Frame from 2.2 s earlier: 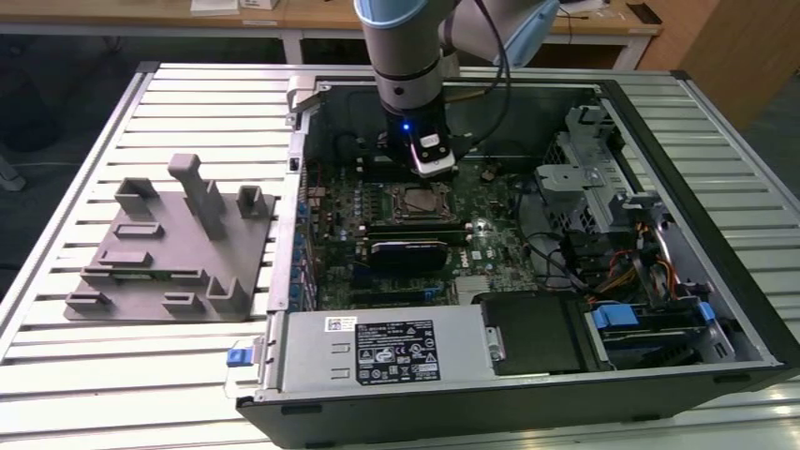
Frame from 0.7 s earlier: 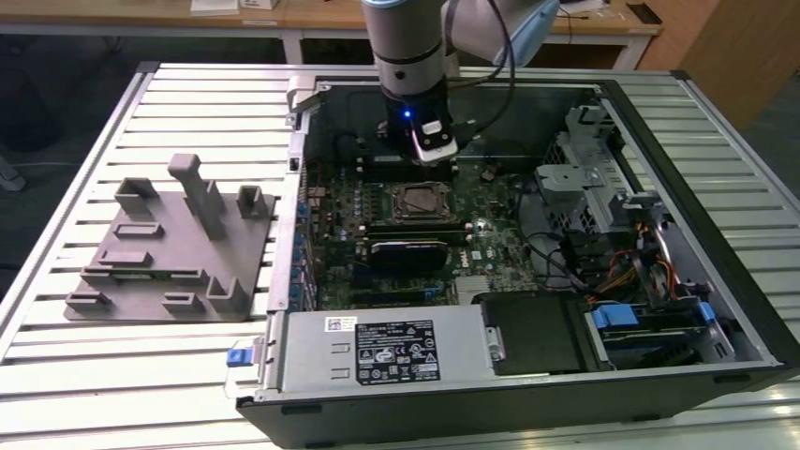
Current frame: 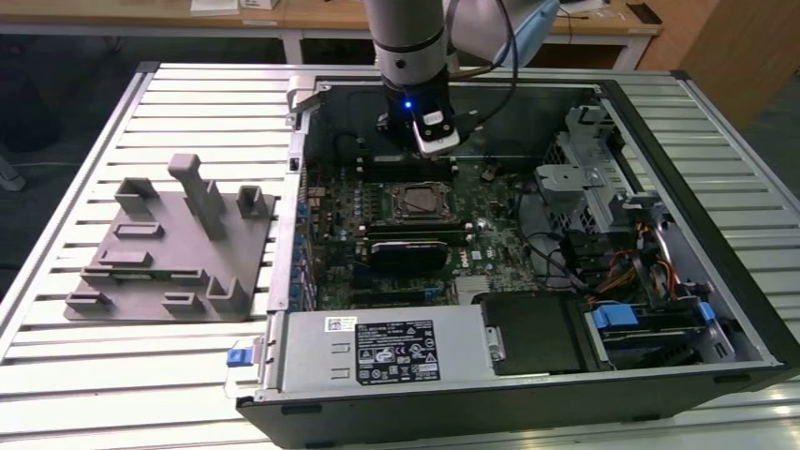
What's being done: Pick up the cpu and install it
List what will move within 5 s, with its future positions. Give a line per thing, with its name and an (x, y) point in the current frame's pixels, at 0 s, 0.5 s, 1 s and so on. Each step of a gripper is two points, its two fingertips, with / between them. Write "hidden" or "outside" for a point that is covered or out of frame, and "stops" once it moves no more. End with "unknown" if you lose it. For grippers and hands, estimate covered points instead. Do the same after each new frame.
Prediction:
gripper: (427, 172)/(427, 172) (427, 172)/(427, 172) (428, 176)/(427, 175) (426, 179)/(425, 178) (423, 183)/(423, 183) stops

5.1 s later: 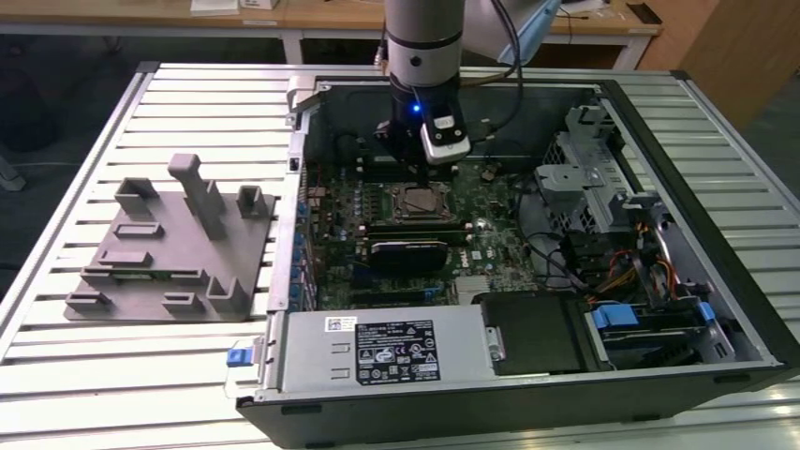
gripper: (423, 188)/(422, 188) (423, 190)/(423, 190) (423, 192)/(423, 192) (423, 193)/(423, 193) (424, 195)/(423, 195) (424, 197)/(423, 197) (424, 200)/(424, 200) (425, 205)/(425, 205) (426, 209)/(425, 209) stops

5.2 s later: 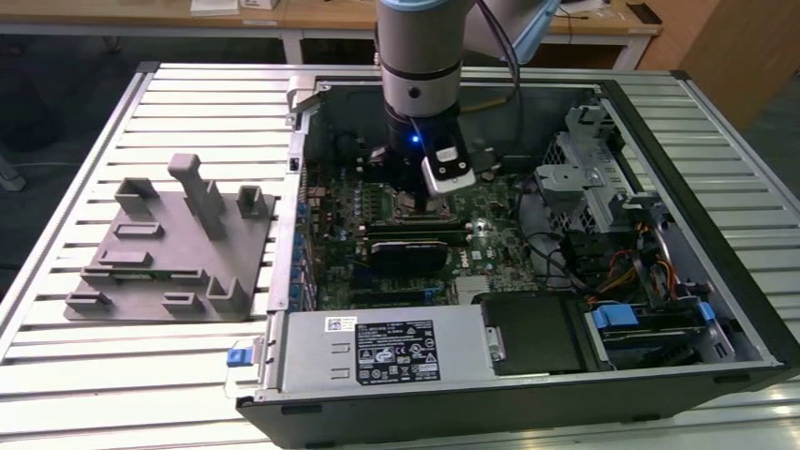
gripper: (421, 213)/(420, 213) (412, 217)/(412, 217) (407, 220)/(407, 220) (407, 220)/(407, 220) (407, 220)/(406, 220) (407, 220)/(406, 220) (407, 222)/(406, 222) (405, 223)/(405, 223) stops

